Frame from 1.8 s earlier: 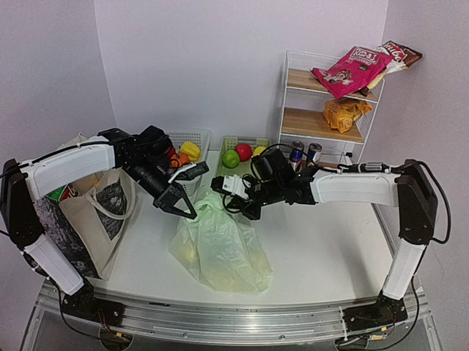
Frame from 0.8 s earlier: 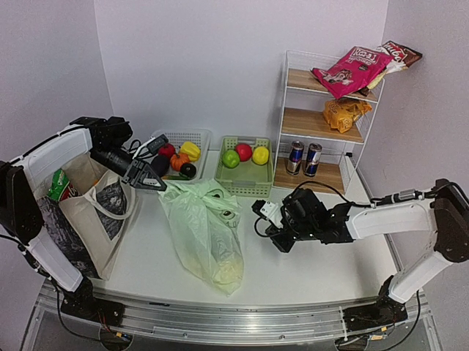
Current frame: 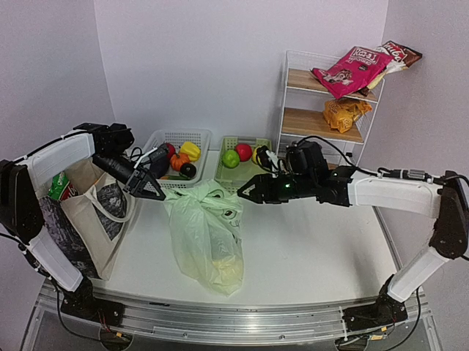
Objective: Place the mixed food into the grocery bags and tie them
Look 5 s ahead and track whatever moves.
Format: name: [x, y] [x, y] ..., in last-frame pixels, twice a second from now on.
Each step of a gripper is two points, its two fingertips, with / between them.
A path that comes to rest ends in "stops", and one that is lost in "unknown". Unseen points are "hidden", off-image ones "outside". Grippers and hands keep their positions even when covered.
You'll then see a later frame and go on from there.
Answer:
light green plastic bag: [207, 234] [204, 236] [202, 238] [201, 238] [200, 238] [200, 238] [201, 236] [201, 236] [197, 240] stops
robot's left gripper: [164, 195]/[164, 198] [163, 192]/[164, 192] [163, 194]/[163, 194] [154, 195]/[155, 200] [149, 200]/[149, 209] [149, 204]/[149, 212] [151, 207]/[151, 208] [148, 198]/[148, 198] [145, 204]/[145, 204] [148, 199]/[148, 199] [150, 200]/[150, 200]
robot's right gripper: [238, 194]/[249, 195] [229, 201]/[240, 207] [225, 200]/[230, 205] [218, 201]/[224, 207] [219, 203]/[219, 203] [219, 203]/[219, 203] [221, 203]/[221, 203] [230, 207]/[230, 207] [240, 231]/[240, 231] [218, 206]/[227, 215] [209, 207]/[215, 214]

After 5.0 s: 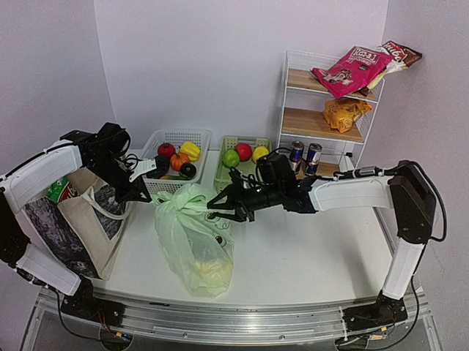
light green plastic bag: [196, 238] [197, 238] [197, 238] [199, 238] [203, 247] [204, 247] [205, 246] [206, 245] [215, 227] [244, 229] [255, 227]
robot's left gripper: [150, 200]/[150, 200] [151, 201]/[151, 201] [151, 201]/[151, 201] [152, 196]/[152, 196] [157, 218]/[157, 218] [158, 220]/[158, 220] [156, 227]/[156, 227] [157, 218]/[157, 218] [193, 176]/[193, 176] [229, 176]/[229, 176] [260, 202]/[260, 202]
robot's right gripper: [209, 207]/[215, 214] [195, 204]/[202, 214] [195, 203]/[197, 205] [212, 207]/[212, 207] [237, 226]/[237, 226] [246, 237]/[246, 237] [252, 242]/[252, 242] [258, 236]/[258, 236] [255, 180]/[255, 180] [257, 155]/[257, 155] [275, 153]/[275, 153]

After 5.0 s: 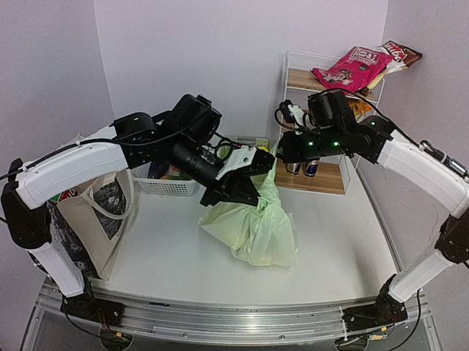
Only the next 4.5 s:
light green plastic bag: [255, 227] [250, 234] [245, 236] [236, 240] [229, 242] stops
robot's left gripper: [262, 204]/[262, 204] [261, 216]/[261, 216] [241, 234]/[241, 234] [236, 232]/[236, 232] [228, 214]/[222, 235] [197, 168]/[196, 195] [164, 165]/[170, 184] [160, 165]/[167, 183] [156, 167]/[165, 184] [135, 185]/[154, 195]
robot's right gripper: [273, 152]/[273, 152] [259, 160]/[259, 160] [238, 169]/[238, 169] [224, 172]/[224, 172] [226, 169]/[236, 168] [296, 155]/[308, 157] [344, 162]/[352, 165] [351, 156]/[360, 160] [352, 168]/[361, 174] [364, 209]/[376, 212]

